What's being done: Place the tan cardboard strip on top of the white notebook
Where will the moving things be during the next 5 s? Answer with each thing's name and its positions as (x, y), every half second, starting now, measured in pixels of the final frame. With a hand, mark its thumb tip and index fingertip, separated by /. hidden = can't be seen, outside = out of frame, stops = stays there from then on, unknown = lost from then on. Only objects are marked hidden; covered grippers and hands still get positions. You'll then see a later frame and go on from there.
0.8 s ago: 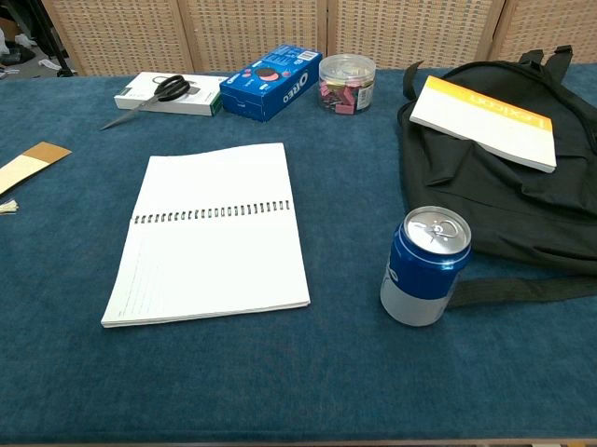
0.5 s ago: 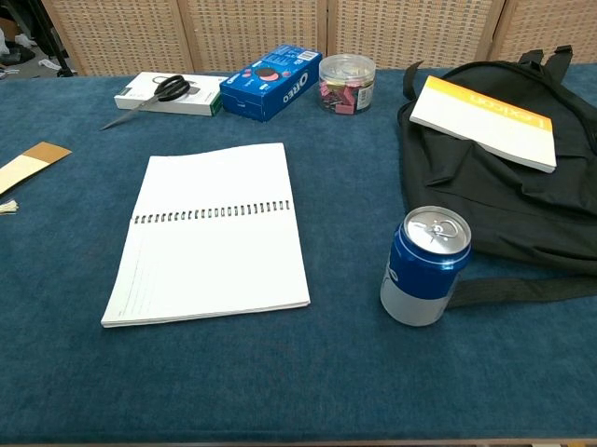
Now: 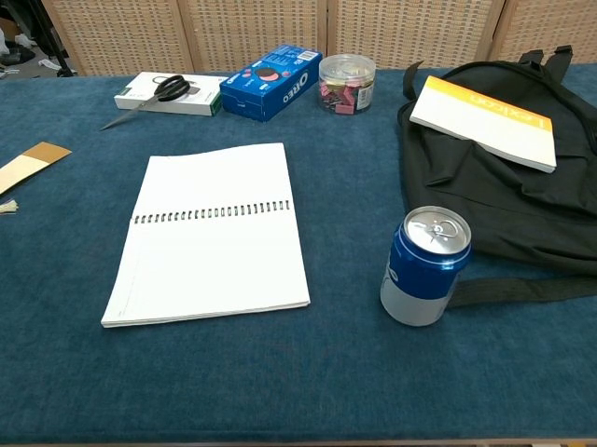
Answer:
tan cardboard strip with tassel: (9, 175) (9, 175) (9, 175) (9, 176) (8, 176) (5, 165) (26, 137) (95, 142) (160, 197) (197, 226) (208, 229)
five-fingered robot hand: outside outside outside outside outside outside (9, 170)/(4, 132) (66, 178)/(72, 131) (123, 231)/(141, 181) (159, 257)/(178, 206) (172, 259)/(189, 210)

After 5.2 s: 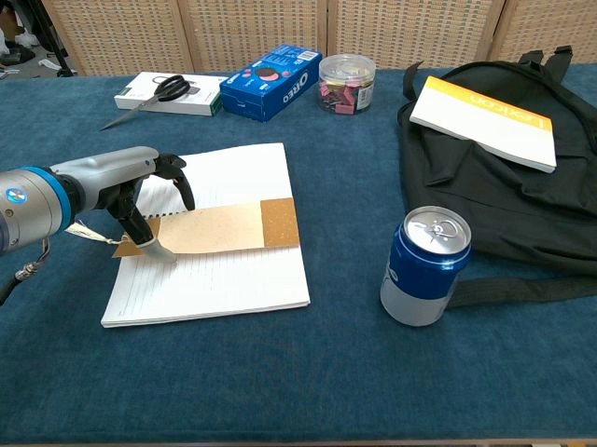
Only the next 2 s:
five-fingered robot hand: (174, 259)/(192, 210) (177, 267)/(194, 217) (176, 264)/(195, 205) (167, 257)/(188, 161) (129, 224)/(153, 119)

